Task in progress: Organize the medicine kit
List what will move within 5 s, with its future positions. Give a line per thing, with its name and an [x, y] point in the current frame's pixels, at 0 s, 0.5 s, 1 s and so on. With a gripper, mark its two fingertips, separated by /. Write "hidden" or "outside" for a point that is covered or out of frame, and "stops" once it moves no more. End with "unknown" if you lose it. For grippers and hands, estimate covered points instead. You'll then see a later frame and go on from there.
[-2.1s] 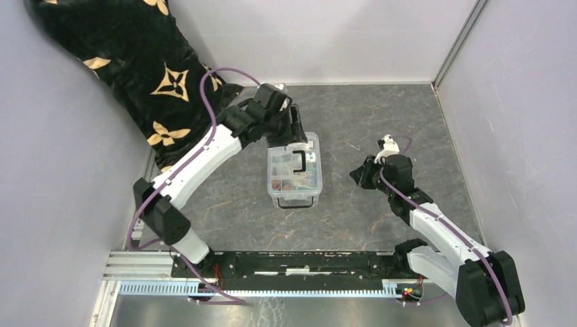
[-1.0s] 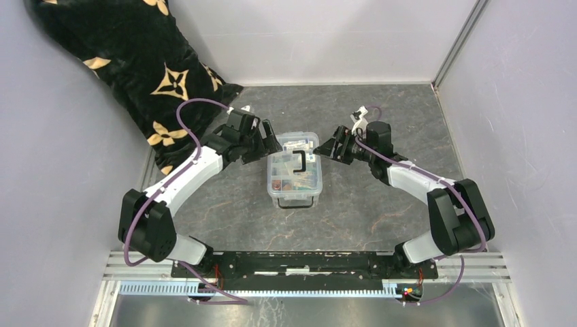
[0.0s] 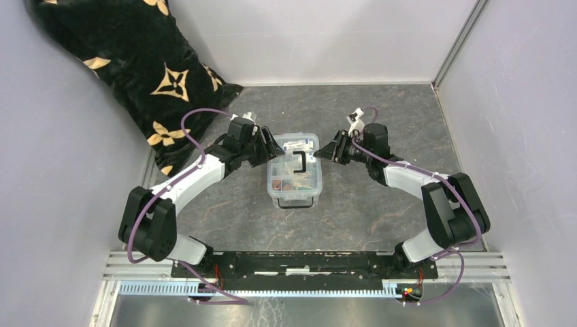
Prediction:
clear plastic medicine box: [294, 169] [294, 169] [294, 169] [294, 169] [294, 169] [294, 169] [294, 169] [291, 172] [287, 179] [289, 187] [290, 194]
robot's left gripper: [270, 159]/[284, 153] [269, 158]/[283, 152] [262, 158]/[280, 151] [257, 148]/[276, 143] [276, 114]/[295, 112] [272, 119]/[288, 113] [283, 135]/[296, 127] [278, 149]/[291, 140] [262, 156]/[277, 148] [251, 177]/[266, 168] [247, 185]/[263, 176]
robot's right gripper: [316, 154]/[320, 155] [316, 154]/[320, 155] [315, 152]/[323, 154] [322, 150]/[333, 150] [329, 184]/[338, 181] [318, 210]/[321, 207] [316, 204]/[317, 204] [317, 200]/[318, 200] [319, 197]/[320, 197] [325, 203]/[326, 203] [322, 218]/[323, 219]

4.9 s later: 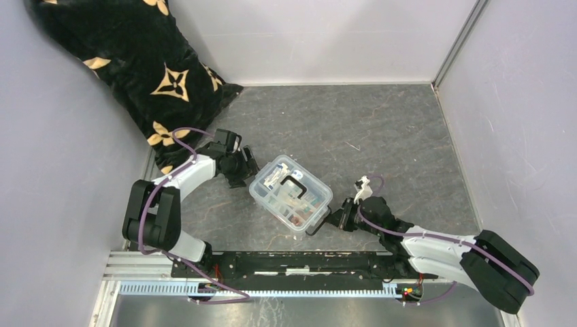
clear plastic medicine box: [290, 194] [289, 195] [287, 187] [287, 183] stops
robot's left gripper: [247, 184]/[263, 175] [245, 187]/[261, 178] [240, 186]/[255, 178] [217, 173]/[232, 161] [269, 146]/[289, 144] [298, 163]/[316, 165] [306, 168]/[324, 171] stops
robot's right gripper: [324, 219]/[324, 220] [321, 211]/[321, 211] [320, 190]/[320, 190] [344, 166]/[345, 166] [347, 173]/[354, 173] [347, 185]/[353, 185] [338, 190]/[349, 191] [335, 190]/[346, 192] [332, 191]/[339, 195] [328, 189]/[332, 194] [327, 185]/[328, 194]

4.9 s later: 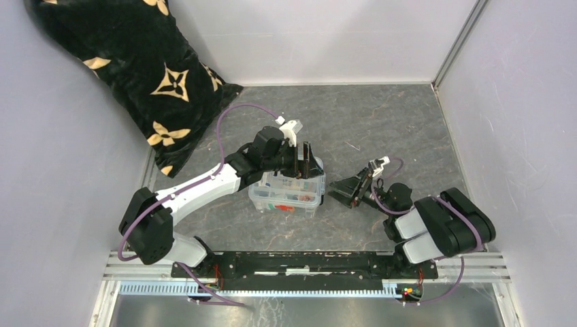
robot's right gripper: [328, 185]/[328, 192] [325, 185]/[326, 200] [323, 180]/[323, 195] [317, 180]/[317, 193] [317, 181]/[317, 187] [314, 175]/[319, 176] [315, 173]/[321, 173] [317, 174]/[325, 173] [319, 174]/[324, 173] stops

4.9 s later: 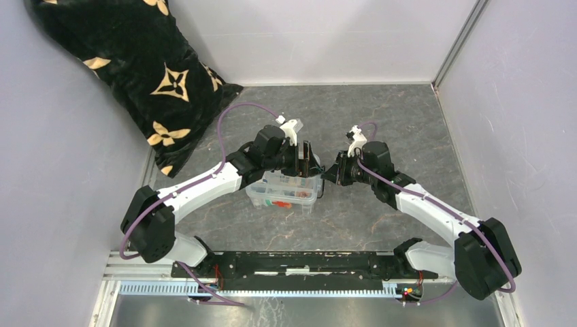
clear plastic medicine box: [283, 180] [283, 180] [283, 180] [283, 180] [283, 180] [283, 180] [283, 180] [283, 180] [286, 180] [302, 182] [324, 186]
robot's left gripper: [305, 169]/[322, 171] [306, 169]/[322, 171] [306, 169]/[322, 171] [306, 169]/[322, 171] [304, 170]/[321, 172] [294, 168]/[313, 169] [242, 154]/[261, 148] [241, 173]/[258, 168] [248, 170]/[257, 167] [264, 169]/[271, 166] [290, 174]/[296, 172]
robot's right gripper: [321, 176]/[323, 175] [319, 177]/[324, 176] [316, 178]/[320, 177] [315, 178]/[320, 177] [316, 178]/[320, 177] [318, 178]/[323, 177] [318, 178]/[325, 177] [319, 178]/[326, 176] [322, 177]/[330, 175] [330, 169]/[339, 167] [320, 180]/[328, 177]

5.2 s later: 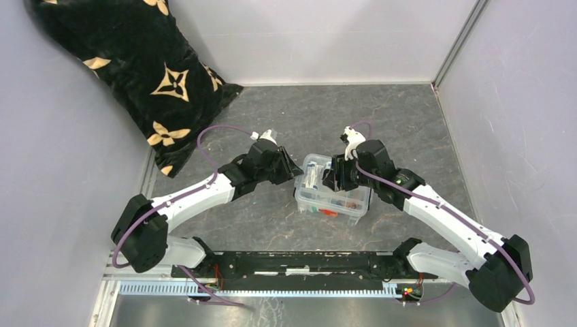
clear plastic medicine box: [333, 188] [339, 183] [340, 179] [342, 177] stops
robot's left gripper: [297, 176]/[303, 173] [301, 177]/[307, 175] [306, 178]/[312, 177] [306, 179]/[312, 177] [304, 179]/[311, 176] [286, 196]/[306, 189] [299, 189]/[314, 182] [300, 188]/[311, 180] [306, 187]/[314, 178] [311, 189]/[317, 180] [311, 186]/[319, 178]
robot's right gripper: [324, 181]/[333, 179] [329, 172]/[341, 169] [327, 165]/[338, 160] [318, 174]/[321, 173] stops

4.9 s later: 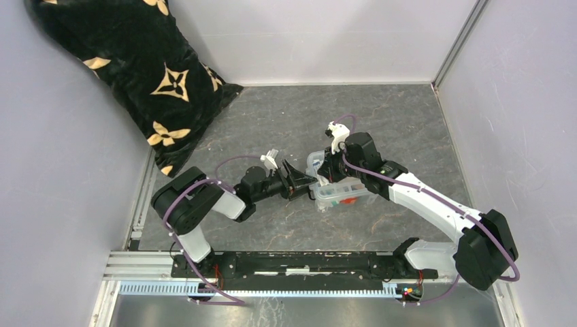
robot's left gripper: [312, 188]/[317, 180] [310, 182]/[320, 175] [309, 174]/[319, 169] [313, 170]/[321, 168] [312, 168]/[321, 166] [311, 165]/[319, 164] [311, 162]/[315, 161] [315, 164]/[318, 163] [313, 165]/[316, 164] [300, 171]/[310, 171] [284, 177]/[306, 171]
robot's right gripper: [319, 171]/[319, 171] [319, 170]/[319, 170] [326, 169]/[326, 169] stops

